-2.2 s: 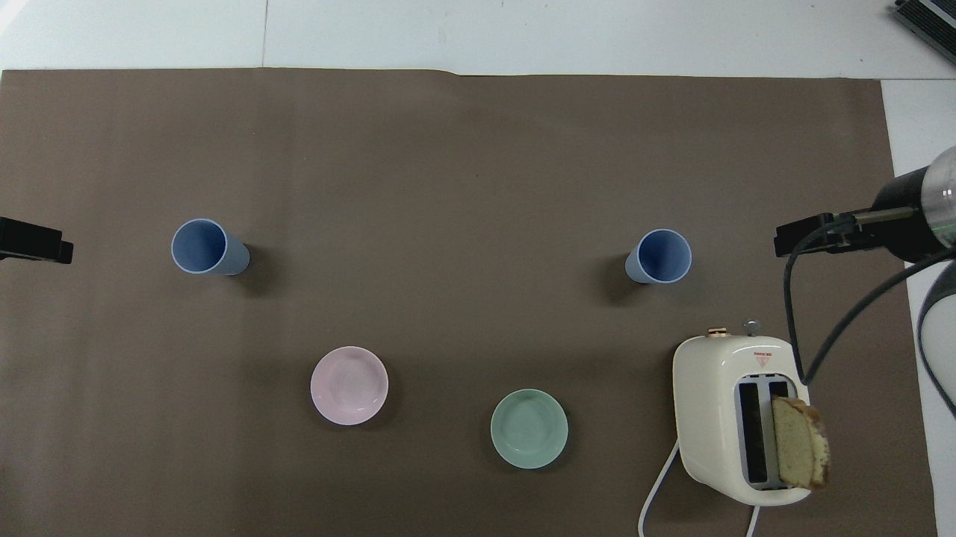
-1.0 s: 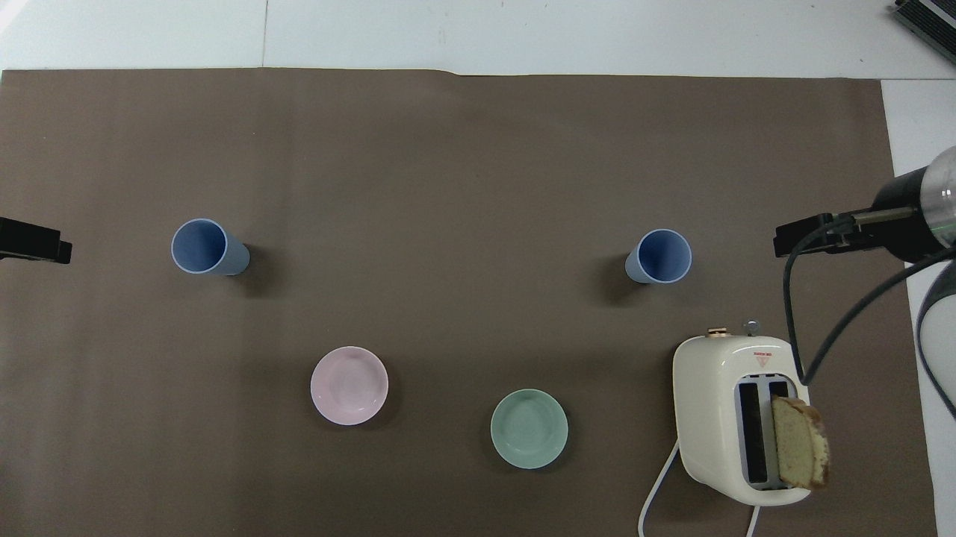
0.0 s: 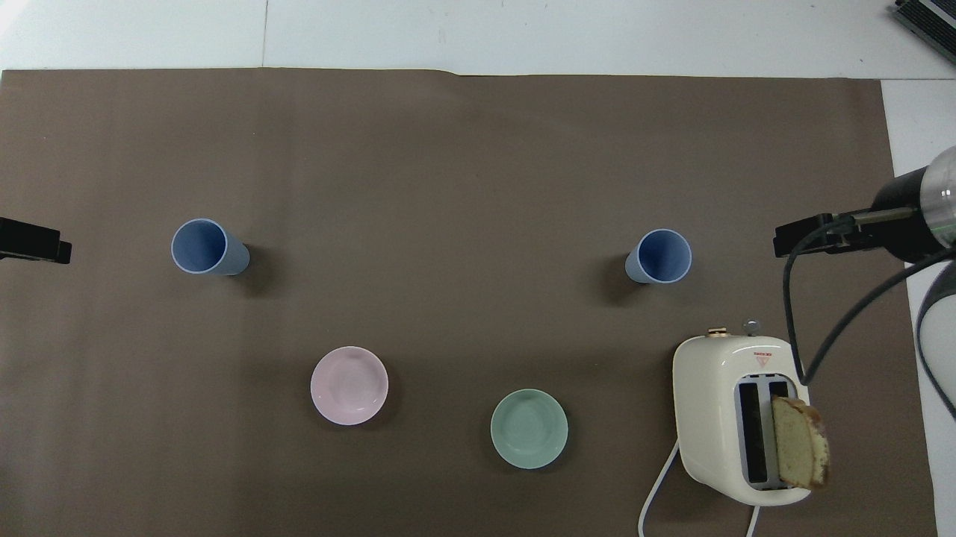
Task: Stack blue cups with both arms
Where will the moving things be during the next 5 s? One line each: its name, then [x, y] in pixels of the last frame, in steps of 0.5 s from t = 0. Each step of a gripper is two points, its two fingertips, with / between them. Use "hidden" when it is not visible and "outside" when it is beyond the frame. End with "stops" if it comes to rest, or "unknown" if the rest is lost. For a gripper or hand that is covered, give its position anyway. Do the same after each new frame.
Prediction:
robot's left gripper: [59, 252]/outside [59, 252]/outside [59, 252]/outside [58, 252]/outside [58, 252]/outside [57, 251]/outside [57, 249]/outside [59, 243]/outside [101, 226]/[23, 222] [142, 225]/[73, 222] [177, 226]/[115, 223]

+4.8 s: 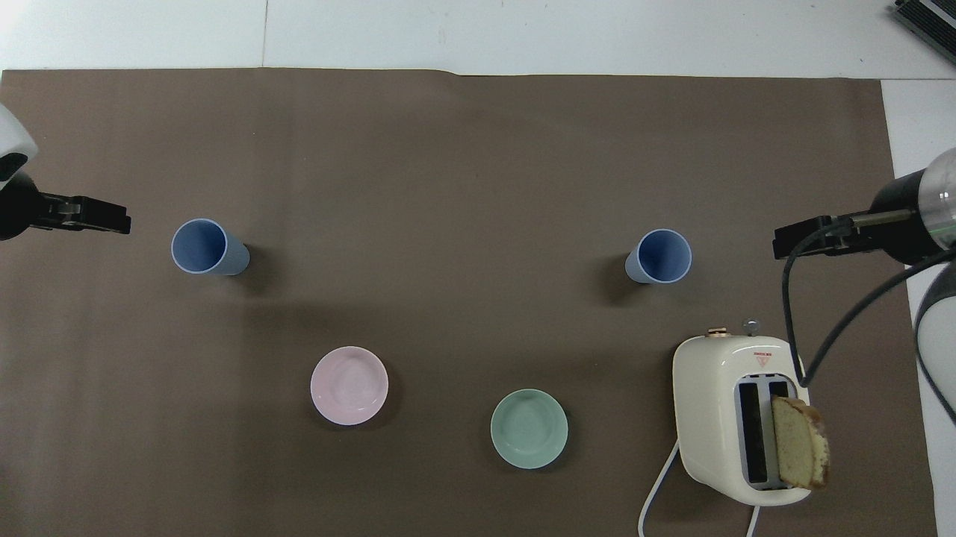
blue cup: [209, 248] [209, 248] [209, 248] [209, 248] [211, 246] [254, 239] [294, 244] [389, 267] [441, 281] stops
robot's left gripper: [162, 229]/[98, 226] [189, 226]/[131, 225] [199, 240]/[150, 240] [192, 247]/[172, 247] [185, 240]/[182, 240] [215, 236]/[212, 236] [329, 260]/[326, 260] [404, 276]/[401, 277] [421, 281]/[412, 282] [426, 271]/[371, 279] [305, 250]/[240, 255]
robot's right gripper: [859, 243]/[782, 248] [860, 243]/[782, 248] [858, 245]/[781, 250] [858, 246]/[781, 251] [858, 246]/[781, 251] [858, 246]/[781, 251] [858, 246]/[781, 252] [858, 248]/[781, 253] [840, 241]/[766, 245] [774, 239]/[713, 243] [718, 241]/[665, 242]

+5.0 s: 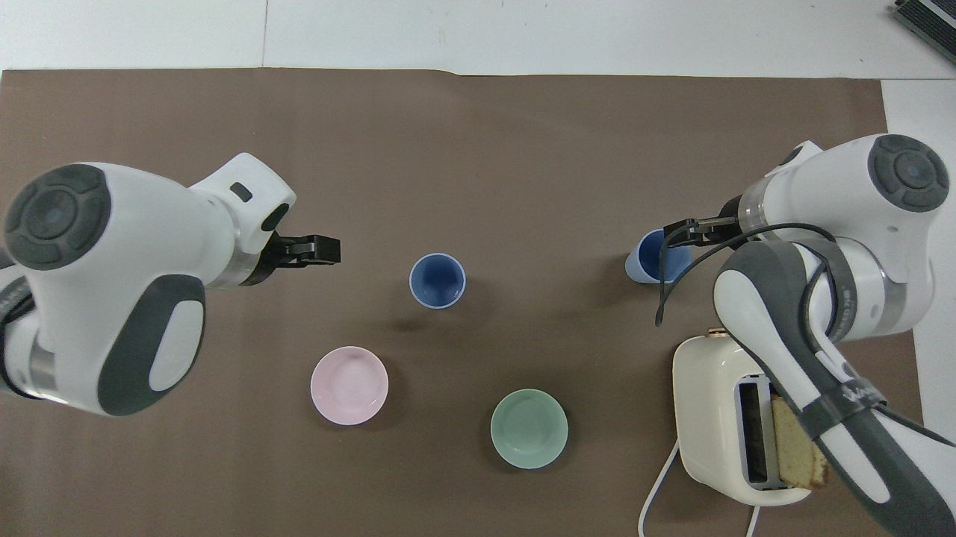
blue cup: [659, 257] [659, 257] [657, 255] [632, 236] [580, 223] [483, 234] [440, 251] [430, 259] [429, 266] [431, 270] [435, 277]
robot's left gripper: [305, 250]/[240, 255] [182, 231]/[108, 227] [116, 224]/[35, 222] [97, 229]/[15, 224] stops
robot's right gripper: [718, 241]/[665, 242] [705, 246]/[662, 248] [679, 245]/[676, 245] [637, 222]/[634, 222] [556, 228]/[553, 228] [492, 247]/[488, 247] [482, 244]/[479, 244] [468, 255]/[465, 255] [470, 263]/[467, 262] stops

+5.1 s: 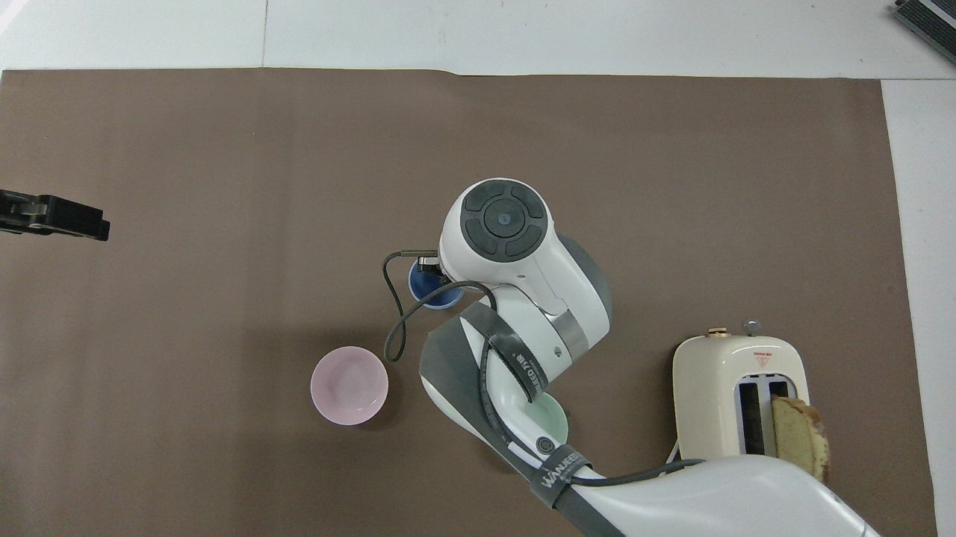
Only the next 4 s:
robot's right gripper: [476, 269]/[465, 268] [513, 255]/[456, 248] [630, 237]/[556, 232] [768, 228]/[687, 228] [848, 226]/[769, 222] [843, 240]/[766, 238] [867, 242]/[790, 237] stops

